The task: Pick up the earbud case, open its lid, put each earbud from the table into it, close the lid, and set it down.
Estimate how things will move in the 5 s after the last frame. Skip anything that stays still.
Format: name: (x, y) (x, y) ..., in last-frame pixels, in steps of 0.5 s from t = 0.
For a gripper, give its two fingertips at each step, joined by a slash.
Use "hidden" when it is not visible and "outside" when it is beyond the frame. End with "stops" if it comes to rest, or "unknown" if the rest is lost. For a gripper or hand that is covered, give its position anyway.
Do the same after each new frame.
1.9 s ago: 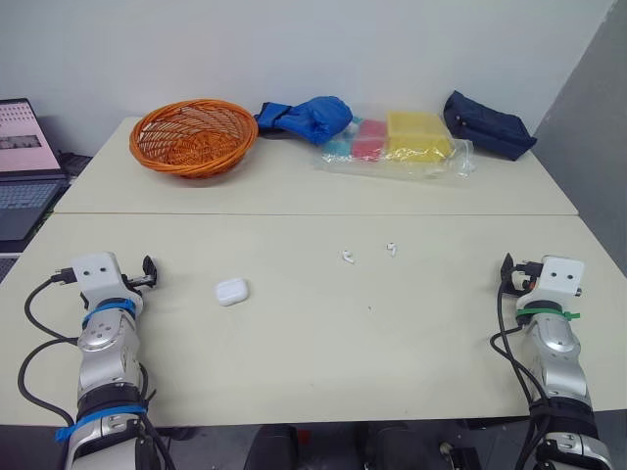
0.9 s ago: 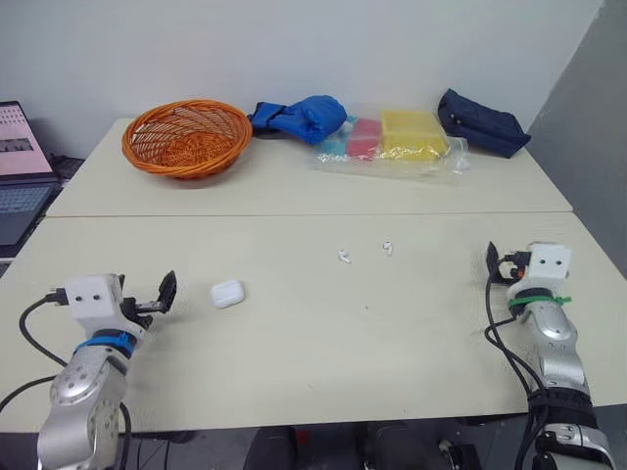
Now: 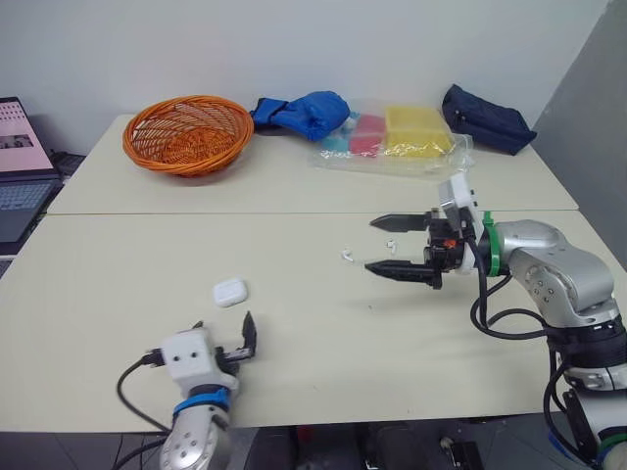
white earbud case: (230, 292) (230, 292) (230, 292) (230, 291) (232, 288) (233, 286) (232, 287) (233, 287) (241, 278) (276, 233) (310, 187)
left gripper: (202, 320)/(249, 310) (210, 303)/(255, 294) (209, 292)/(253, 283) (212, 288)/(246, 280) (217, 286)/(232, 281) (215, 282)/(238, 279) (209, 279)/(255, 279) (215, 283)/(257, 289) (226, 274)/(264, 284) (266, 221)/(290, 245) (305, 168)/(317, 206)
right gripper: (364, 265)/(369, 223) (355, 278)/(350, 230) (349, 280)/(344, 230) (347, 276)/(342, 225) (347, 270)/(343, 218) (347, 267)/(343, 215) (346, 266)/(343, 214) (342, 266)/(339, 214) (344, 260)/(342, 211) (350, 234)/(359, 195) (356, 207)/(376, 179)

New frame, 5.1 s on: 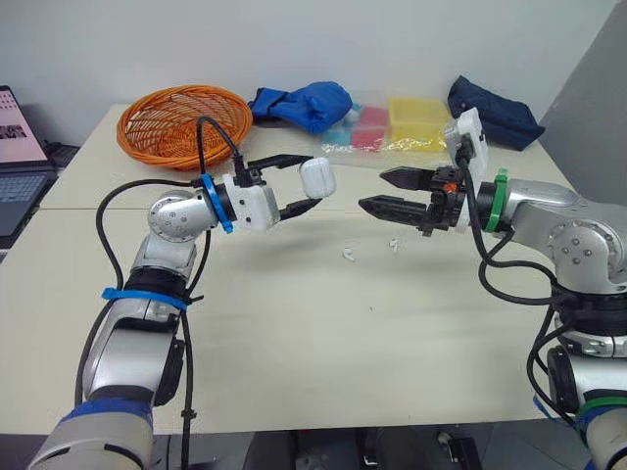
white earbud case: (317, 178) (344, 187) (343, 186) (348, 191) (367, 202) (355, 210) (351, 213) stops
left gripper: (313, 158)/(322, 198) (344, 165)/(339, 208) (344, 164)/(339, 205) (342, 164)/(338, 208) (342, 161)/(337, 217) (350, 179)/(344, 229) (350, 195)/(345, 227) (349, 201)/(346, 222) (346, 204)/(346, 221) (347, 203)/(346, 222) (349, 199)/(346, 226)
right gripper: (358, 202)/(379, 175) (329, 211)/(349, 189) (326, 204)/(348, 190) (334, 205)/(352, 193) (357, 213)/(367, 196) (348, 221)/(360, 202) (345, 225)/(357, 206) stops

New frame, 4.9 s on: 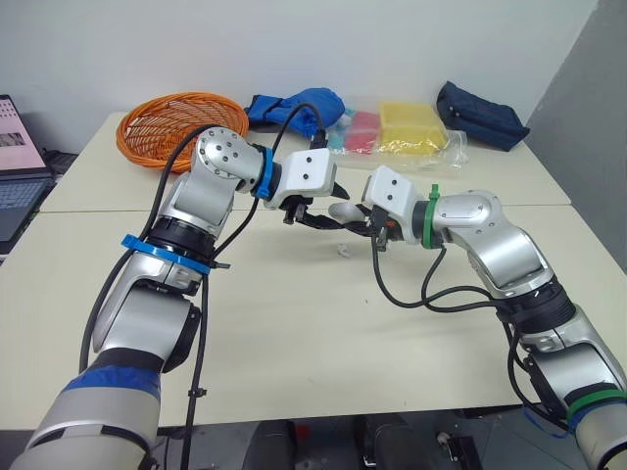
white earbud case: (347, 213) (345, 213) (342, 216) (342, 223) (337, 218) (327, 203) (308, 183) (285, 171) (284, 171) (291, 176) (303, 194)
white earbud: (343, 251) (343, 251) (343, 251) (343, 251) (343, 251) (343, 251) (343, 251) (343, 251) (343, 251) (367, 259) (467, 294)
left gripper: (350, 199)/(346, 227) (346, 201)/(344, 223) (337, 205)/(342, 224) (333, 215)/(343, 231) (329, 213)/(338, 227) (320, 201)/(330, 214) (301, 183)/(312, 196) (276, 173)/(292, 185) (276, 174)/(293, 184) (282, 178)/(298, 190) (294, 195)/(310, 208)
right gripper: (342, 225)/(355, 205) (341, 225)/(354, 205) (339, 225)/(355, 189) (345, 228)/(364, 184) (357, 229)/(378, 190) (370, 226)/(394, 195) (371, 240)/(396, 216) (319, 258)/(346, 237) (325, 255)/(348, 239) (356, 262)/(362, 255) (460, 300)/(462, 288)

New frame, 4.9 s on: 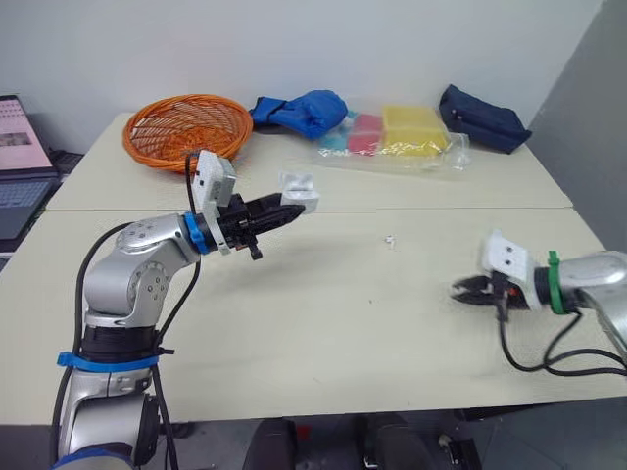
white earbud case: (299, 193) (320, 197) (294, 210) (284, 212) (284, 212) (285, 214) (285, 216) (286, 219) (286, 221) stops
white earbud: (458, 291) (506, 305) (504, 315) (518, 323) (528, 340) (530, 347) (532, 349) (530, 345) (527, 340) stops
left gripper: (290, 194)/(306, 207) (310, 198)/(326, 211) (283, 213)/(306, 219) (276, 216)/(298, 223) (275, 216)/(297, 223) (276, 218)/(298, 225) (276, 220)/(299, 228) (277, 223)/(299, 230) (278, 225)/(299, 232) stops
right gripper: (451, 297)/(453, 285) (498, 313)/(498, 303) (497, 323)/(496, 312) (511, 330)/(510, 320) (517, 344)/(514, 316) (524, 351)/(521, 312) (537, 365)/(528, 321) (535, 355)/(528, 311) (530, 346)/(528, 304) (528, 351)/(530, 310) (526, 353)/(531, 317)

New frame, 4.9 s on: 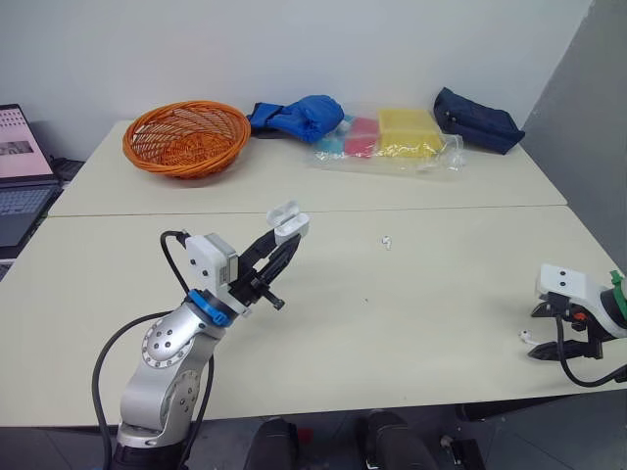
white earbud case: (288, 223) (288, 223) (288, 223) (288, 223) (291, 215) (305, 189) (320, 168) (322, 162) (323, 161) (318, 160) (309, 158)
white earbud: (527, 338) (527, 338) (527, 338) (526, 337) (481, 282) (386, 165) (338, 126) (321, 148) (321, 159) (315, 164) (306, 163)
left gripper: (279, 227)/(301, 234) (279, 227)/(301, 234) (279, 227)/(301, 234) (279, 227)/(301, 234) (282, 219)/(304, 226) (296, 194)/(317, 201) (312, 174)/(333, 181) (315, 169)/(336, 177) (316, 169)/(337, 177) (311, 168)/(332, 176) (300, 165)/(320, 172)
right gripper: (527, 354)/(531, 315) (523, 348)/(529, 321) (519, 344)/(527, 325) (520, 343)/(526, 328) (475, 287)/(479, 277) (378, 170)/(385, 160) (328, 129)/(337, 121) (311, 150)/(322, 142) (308, 156)/(325, 147) (325, 163)/(348, 148) (377, 177)/(397, 157)

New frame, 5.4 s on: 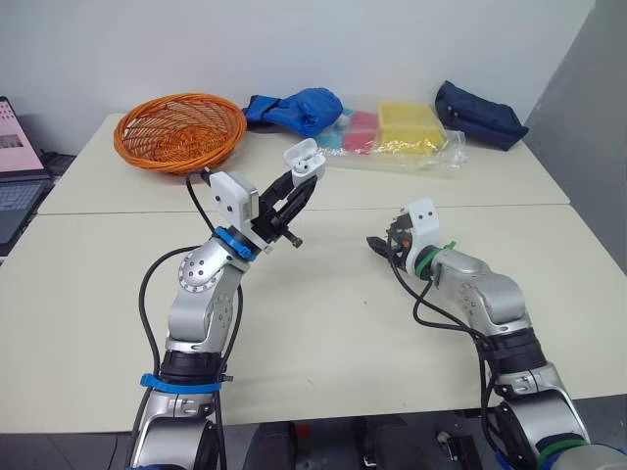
white earbud case: (305, 162) (305, 160) (306, 163) (307, 174) (308, 183) (312, 185) (314, 185) stops
white earbud: (302, 165) (302, 164) (303, 166) (304, 178) (305, 187) (309, 189) (311, 189) stops
white earbud: hidden (385, 241) (383, 243) (460, 291) (523, 320) (533, 325) (537, 328) (535, 326) hidden hidden hidden
left gripper: (297, 168)/(317, 175) (297, 167)/(317, 174) (298, 169)/(318, 177) (299, 180)/(319, 188) (299, 189)/(320, 195) (303, 191)/(324, 198) (305, 191)/(326, 198) stops
right gripper: (366, 238)/(394, 221) (374, 241)/(389, 227) (375, 244)/(383, 235) (453, 296)/(456, 286) (517, 328)/(515, 317) (528, 333)/(526, 319) (535, 341)/(533, 315) (531, 337)/(533, 315) (527, 332)/(530, 316) (524, 328)/(526, 318) (523, 327)/(524, 318)

